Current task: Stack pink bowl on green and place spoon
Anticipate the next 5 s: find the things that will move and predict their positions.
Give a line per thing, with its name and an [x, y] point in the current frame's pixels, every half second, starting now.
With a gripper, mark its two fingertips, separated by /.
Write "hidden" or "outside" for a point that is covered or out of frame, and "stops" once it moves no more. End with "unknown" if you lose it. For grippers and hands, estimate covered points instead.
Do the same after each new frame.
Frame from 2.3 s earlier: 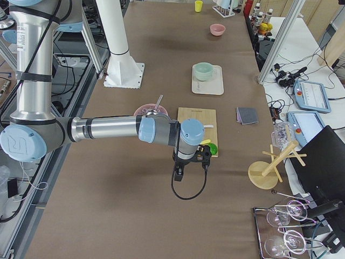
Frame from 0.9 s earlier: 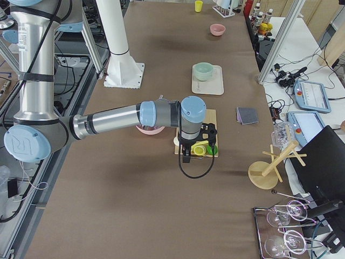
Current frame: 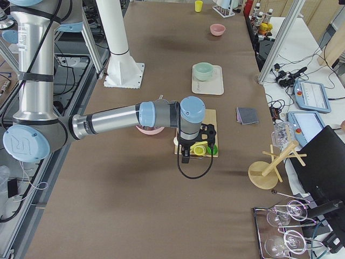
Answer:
robot's left gripper: outside outside outside outside outside [211, 7]/[211, 12] [214, 13]/[214, 18] [214, 16]/[215, 21] [212, 21]/[213, 26] [212, 23]/[212, 24] [216, 14]/[216, 14]
robot's right gripper: [184, 141]/[184, 160] [184, 146]/[184, 164] [184, 148]/[184, 166] [185, 146]/[185, 164] [187, 142]/[190, 160] [188, 141]/[191, 159] [189, 137]/[190, 155] [189, 136]/[191, 154] [190, 135]/[191, 153] stops

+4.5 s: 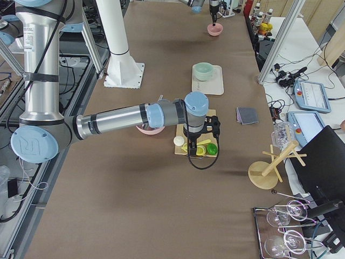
small pink bowl: [215, 29] [219, 24] [222, 19] [223, 24] [222, 35] [222, 40] [222, 43] [223, 44] [222, 45] [222, 45] [222, 47]
white spoon: hidden hidden [200, 127] [200, 127] [200, 127] [200, 127] [200, 127] [200, 127] [200, 128] [202, 127] [205, 123]
robot's left gripper: [212, 24]/[212, 24] [215, 14]/[216, 14] [218, 11]/[219, 11] [218, 18]/[218, 18] [215, 31]/[216, 31] [215, 39]/[215, 39] [216, 41]/[216, 41] stops
robot's right gripper: [190, 134]/[192, 152] [191, 134]/[192, 151] [197, 121]/[198, 137] [206, 112]/[210, 125] [207, 117]/[212, 129] [203, 119]/[207, 129] [203, 121]/[206, 131] [203, 124]/[206, 132] [203, 125]/[205, 132] [205, 127]/[206, 129] [211, 122]/[212, 123]

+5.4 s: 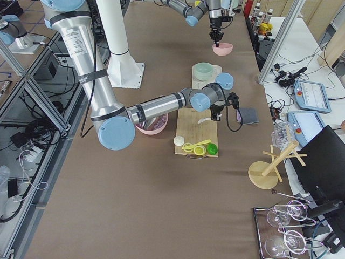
small pink bowl: [223, 49] [216, 54] [209, 59] [207, 59] [206, 60] [204, 62] [203, 64] stops
white spoon: [208, 119] [209, 116] [210, 114] [210, 114] [210, 114] [209, 114] [209, 114] [209, 114] [209, 114] [210, 110] [210, 96]
robot's left gripper: [215, 48]/[215, 48] [209, 55]/[210, 55] [203, 55]/[204, 55] [202, 55]/[203, 55] [202, 57]/[202, 57] [200, 59]/[200, 59] [199, 60]/[200, 60] [201, 60]/[201, 61] [202, 60]/[202, 61] [203, 56]/[205, 59] [210, 40]/[214, 42]
robot's right gripper: [213, 117]/[213, 118] [214, 113]/[215, 114] [215, 113]/[215, 114] [214, 113]/[215, 114] [214, 113]/[215, 114] [214, 113]/[214, 114] [214, 113]/[214, 114] [214, 113]/[214, 114] [214, 113]/[214, 114] [214, 112]/[214, 113] [215, 90]/[215, 91]

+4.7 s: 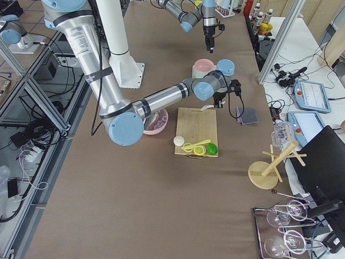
white spoon: [211, 106] [210, 87] [209, 68] [208, 65] [208, 66] [209, 67] [209, 67] hidden [209, 67] stops
robot's left gripper: [207, 50]/[210, 52] [209, 33]/[211, 35] [207, 29]/[208, 32] [207, 29]/[208, 32] [207, 30]/[208, 32] [208, 27]/[209, 30] [210, 10]/[211, 13] [203, 1]/[203, 5] [196, 1]/[196, 6] [194, 0]/[194, 5] outside
robot's right gripper: [215, 106]/[216, 107] [212, 76]/[212, 77] [208, 63]/[208, 64] [209, 63]/[208, 64] [210, 59]/[208, 65] [212, 58]/[209, 69] [208, 74]/[208, 84] [200, 107]/[203, 118] [195, 141]/[199, 157] [195, 160]/[197, 179] [197, 158]/[197, 177]

